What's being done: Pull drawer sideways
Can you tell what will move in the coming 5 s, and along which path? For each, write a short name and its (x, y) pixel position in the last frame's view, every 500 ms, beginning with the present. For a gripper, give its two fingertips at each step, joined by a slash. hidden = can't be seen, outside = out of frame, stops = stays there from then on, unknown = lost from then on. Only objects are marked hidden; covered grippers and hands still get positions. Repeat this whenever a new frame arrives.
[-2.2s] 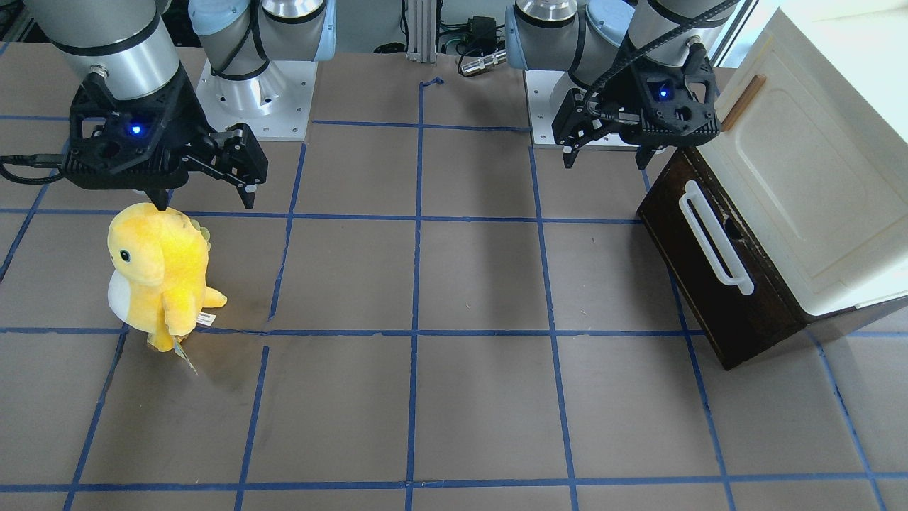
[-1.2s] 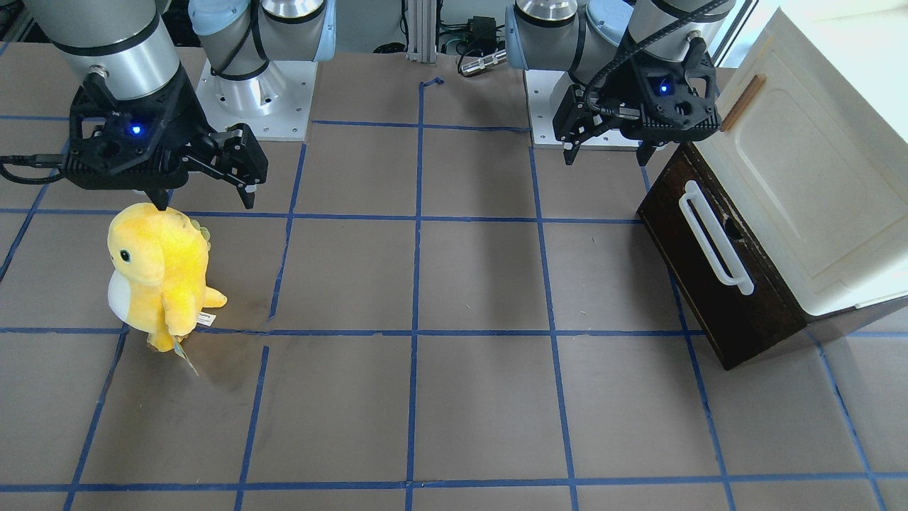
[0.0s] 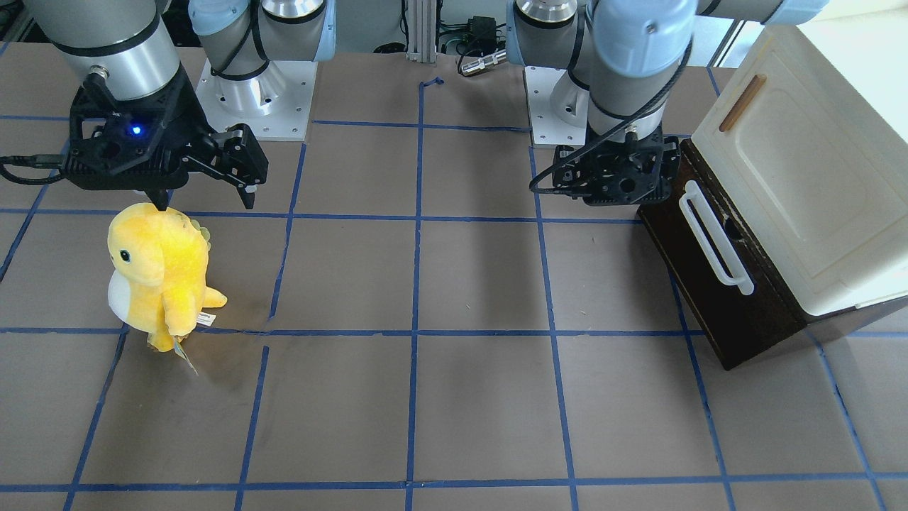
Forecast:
right gripper: (582, 182)/(653, 186) (620, 204)/(669, 203) (658, 226)/(686, 219) (696, 249)/(703, 236) (706, 250)/(712, 238) (713, 250)/(720, 238) (716, 250)/(723, 239) (713, 250)/(718, 240) (709, 252)/(714, 242) (706, 253)/(710, 243) (700, 253)/(704, 243)

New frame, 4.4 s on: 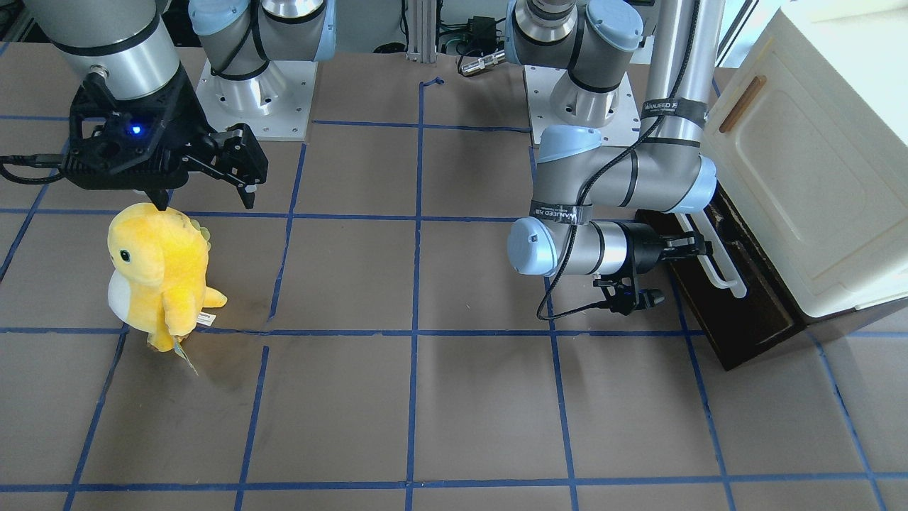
dark wooden drawer with white handle: (758, 251) (753, 252) (747, 254) (743, 254) (738, 255) (733, 255) (731, 255) (729, 256) (726, 257) (722, 257) (717, 258)
right gripper: (707, 253)/(711, 243) (701, 253)/(705, 243) (695, 254)/(699, 244) (690, 254)/(694, 244) (684, 255)/(688, 245) (678, 255)/(682, 246) (676, 257)/(681, 247) (673, 258)/(679, 247) (670, 259)/(675, 248) stops

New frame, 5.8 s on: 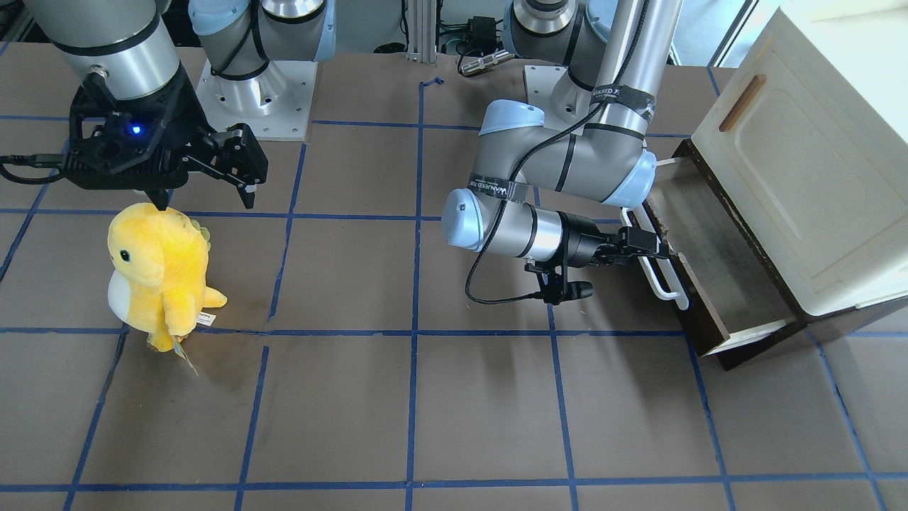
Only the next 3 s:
right gripper: (663, 255)/(668, 241) (653, 229)/(666, 213) (643, 203)/(665, 185) (630, 187)/(663, 171) (613, 181)/(662, 171) (597, 175)/(661, 171) (587, 172)/(660, 172)

